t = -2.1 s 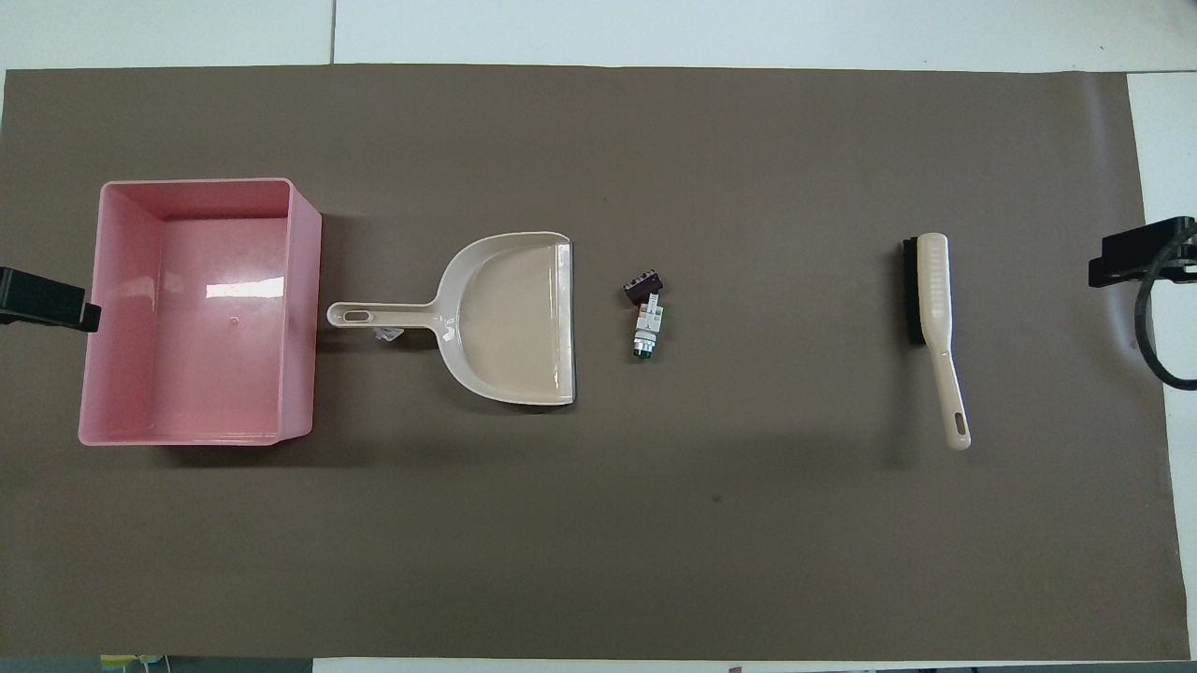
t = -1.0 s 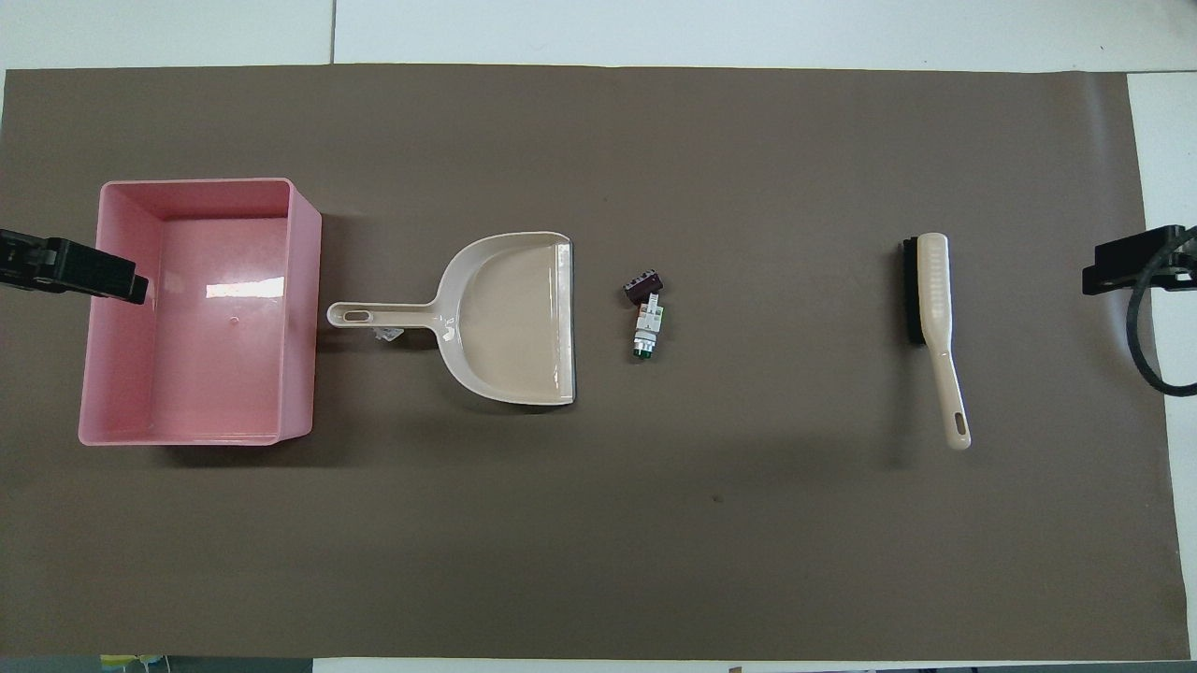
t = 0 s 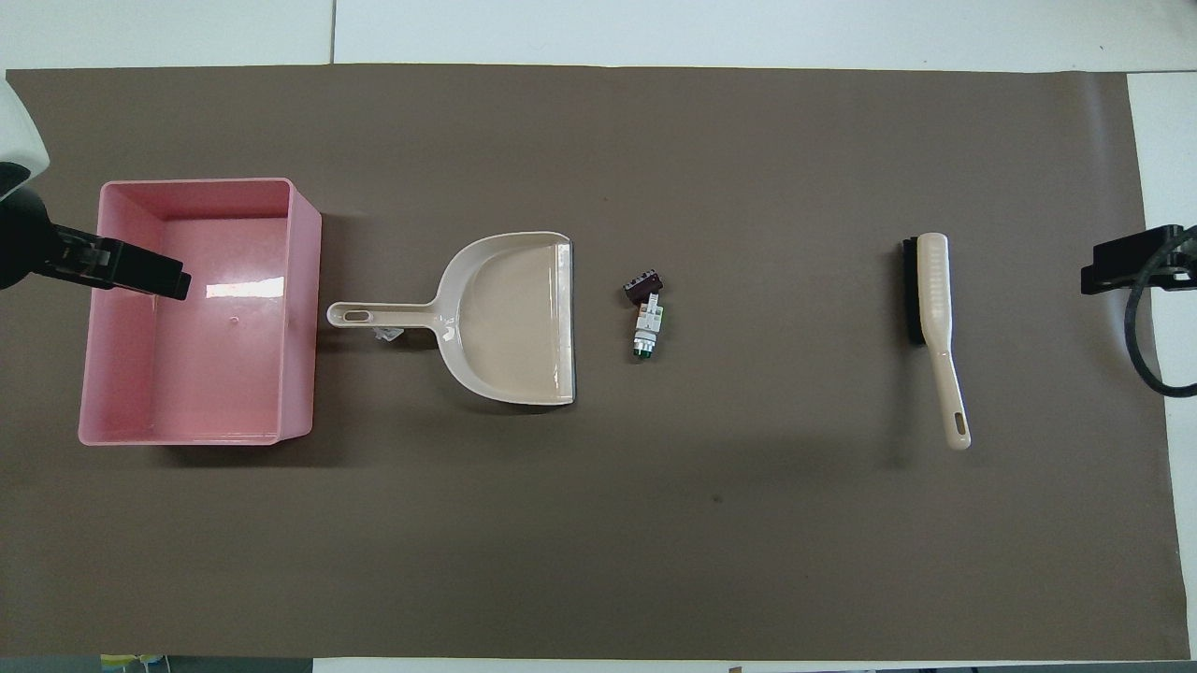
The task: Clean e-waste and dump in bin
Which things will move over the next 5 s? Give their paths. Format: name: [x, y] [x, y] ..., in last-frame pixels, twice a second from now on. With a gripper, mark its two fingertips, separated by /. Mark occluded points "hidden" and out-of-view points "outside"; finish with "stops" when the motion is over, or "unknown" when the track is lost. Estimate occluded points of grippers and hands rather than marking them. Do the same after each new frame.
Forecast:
beige hand brush with black bristles: [935, 333] [935, 333] [935, 333] [935, 333] [935, 333] [935, 333] [935, 333] [932, 333] [906, 331] [838, 333] [755, 341]
robot's left gripper: [170, 283]/[67, 265] [168, 281]/[63, 274] [229, 317]/[157, 251] [308, 315]/[281, 229] [353, 336]/[338, 259] [386, 331]/[374, 261] [399, 340]/[385, 275] [397, 338]/[382, 273] [400, 339]/[386, 275] [401, 341]/[388, 278] [399, 326]/[393, 299]
robot's right gripper: outside/[1094, 278] [1171, 302]/[1065, 293] [1088, 336]/[998, 333] [1013, 356]/[935, 361] [990, 377]/[918, 384] [988, 385]/[918, 391] [978, 387]/[914, 392] [953, 390]/[931, 392] [954, 391]/[934, 392] [860, 388]/[840, 392] [784, 397]/[763, 402]

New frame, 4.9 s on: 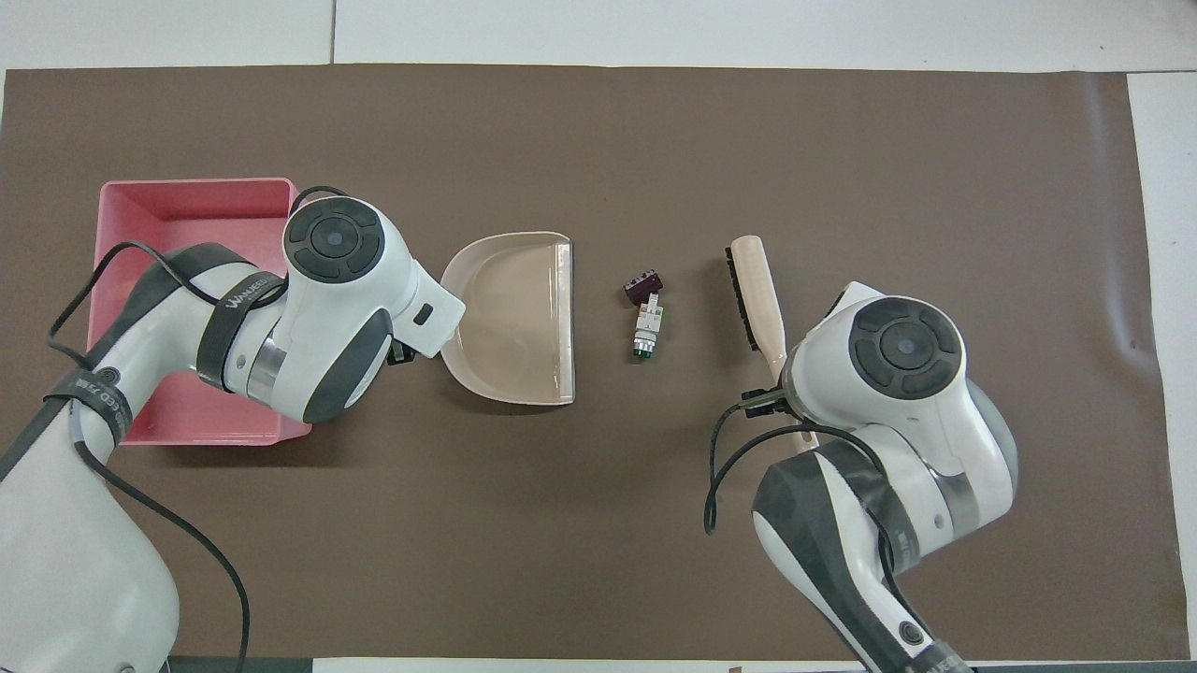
beige dustpan: [486, 318] [484, 298] [481, 301] [485, 316] [491, 326] [497, 331] [499, 333] [472, 325] [460, 311] [456, 298] [440, 283]
beige hand brush with black bristles: [769, 340] [714, 342] [696, 346] [674, 354] [594, 374] [553, 387] [619, 364] [803, 302] [910, 311] [921, 329] [924, 342]
small black electronic component: [643, 286] [643, 286] [643, 286] [634, 288] [555, 302] [515, 314] [517, 319] [490, 308] [482, 281] [476, 247] [461, 220]
white and green push-button switch: [647, 329] [647, 329] [647, 329] [638, 331] [563, 350] [521, 364] [518, 366] [490, 357] [483, 344] [480, 333] [468, 317]
robot's left gripper: [400, 331]/[392, 292] [399, 324]/[394, 300] [393, 326]/[389, 302] [395, 336]/[392, 312] [403, 347]/[401, 322] [407, 349]/[405, 324] [407, 348]/[406, 323] [379, 337]/[378, 312] [367, 322]/[366, 296] [362, 315]/[361, 289] [346, 300]/[343, 274]
robot's right gripper: [799, 395]/[779, 400] [741, 395]/[721, 399] [729, 401]/[710, 405] [708, 413]/[689, 417] [628, 440]/[609, 444] [574, 460]/[555, 465] [647, 442]/[625, 444] [821, 370]/[799, 369] [954, 368]/[933, 373] [968, 390]/[947, 392] [956, 400]/[936, 402]

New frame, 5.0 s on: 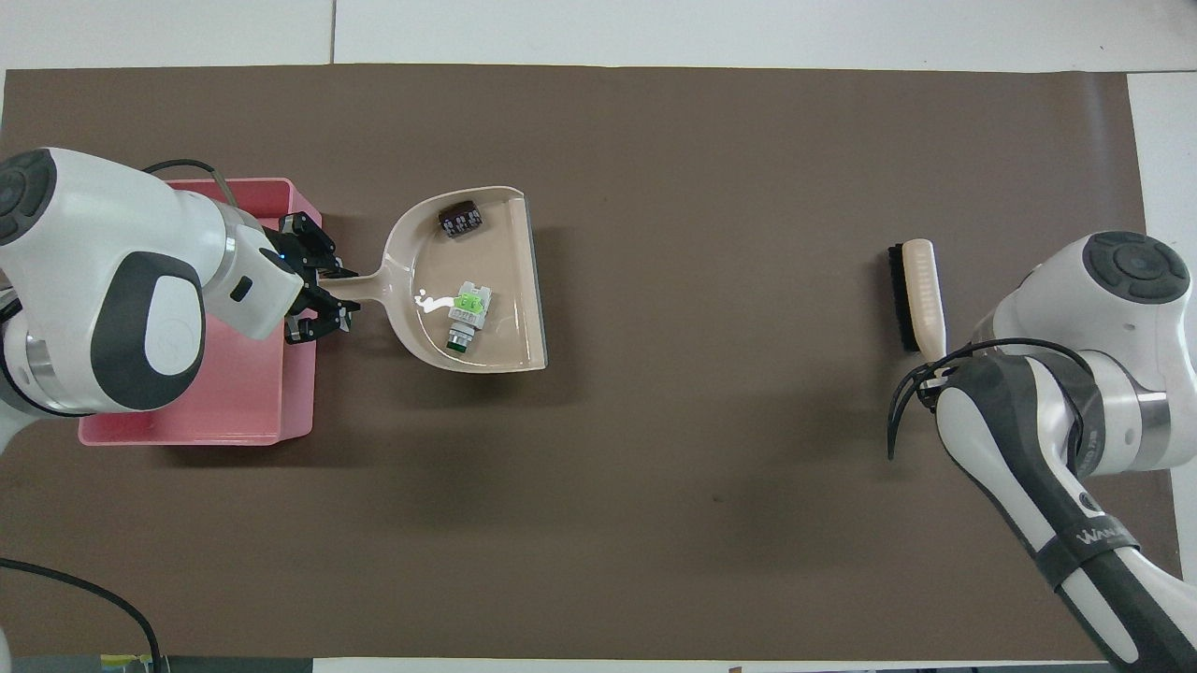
beige dustpan: [440, 282] [443, 277] [350, 250] [201, 222] [115, 251] [90, 296] [76, 305] [68, 301] [103, 289] [208, 273] [372, 289]
small black electronic component: [460, 219] [464, 211] [372, 182] [226, 153] [156, 192] [161, 257] [248, 309] hidden hidden hidden hidden
white and green push-button switch: [468, 316] [471, 312] [381, 289] [238, 263] [153, 292] [126, 332] [219, 338] [263, 342] [267, 344] hidden [267, 344]
robot's left gripper: [347, 300]/[344, 274] [351, 297]/[349, 270] [248, 277]/[244, 248] [82, 258]/[77, 228] outside outside outside outside outside [70, 269]/[74, 235] [269, 289]/[271, 260]
robot's right gripper: [956, 400]/[936, 402] [954, 404]/[934, 406] [950, 403]/[930, 405] [966, 402]/[922, 407] [1034, 332]/[950, 340] [1140, 285]/[1033, 288] outside/[1108, 301] outside/[1112, 292] outside/[1103, 291] [1195, 300]/[1085, 290] [1195, 301]/[1086, 290]

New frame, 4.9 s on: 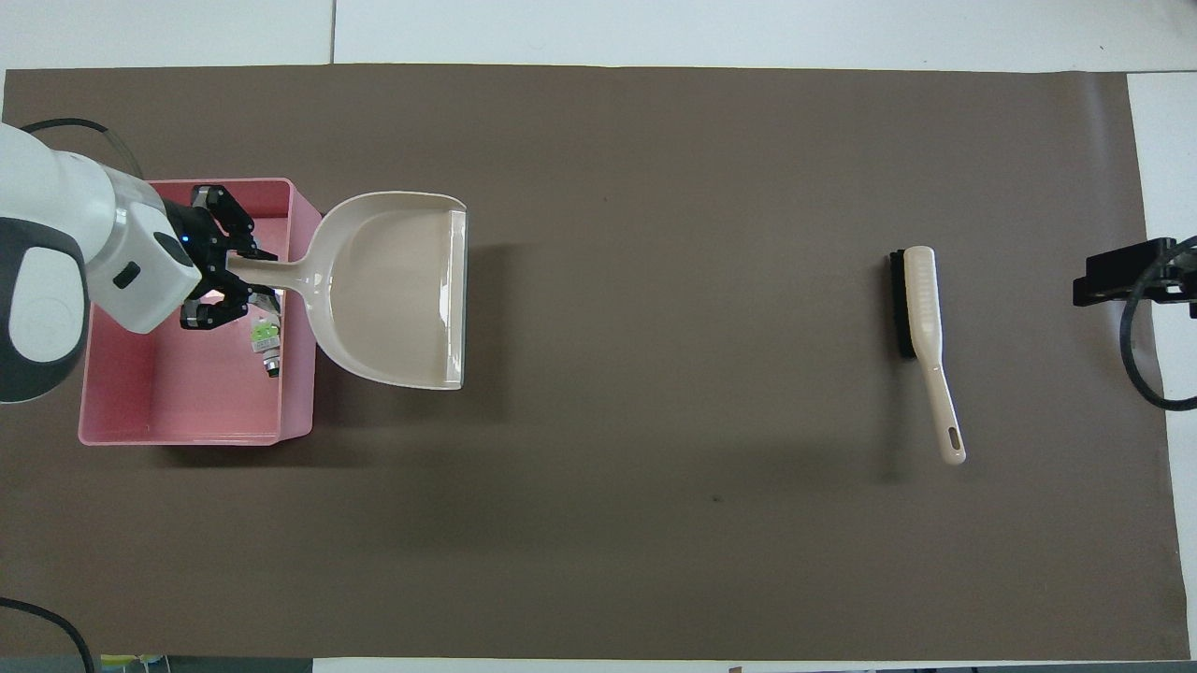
beige dustpan: [365, 288] [436, 304] [490, 317] [520, 325] stops
robot's left gripper: [258, 286]/[260, 257] [333, 306]/[334, 278] [401, 316]/[402, 290] [437, 326]/[438, 300] [437, 328]/[438, 302] [439, 337]/[437, 302] [424, 350]/[414, 279] [327, 365]/[279, 309] [222, 298]/[147, 265] [189, 260]/[104, 237] [102, 279]/[7, 264]

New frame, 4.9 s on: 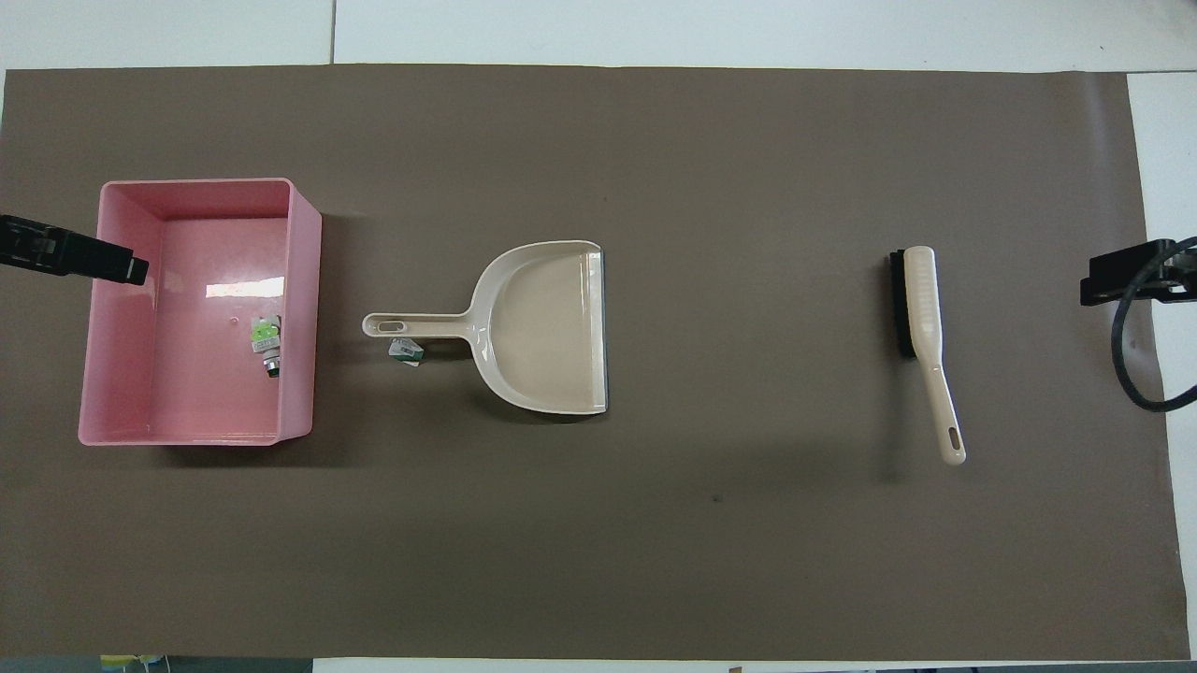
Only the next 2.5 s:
robot's left gripper: [130, 268]/[36, 252] [56, 295]/outside [63, 297]/outside stops

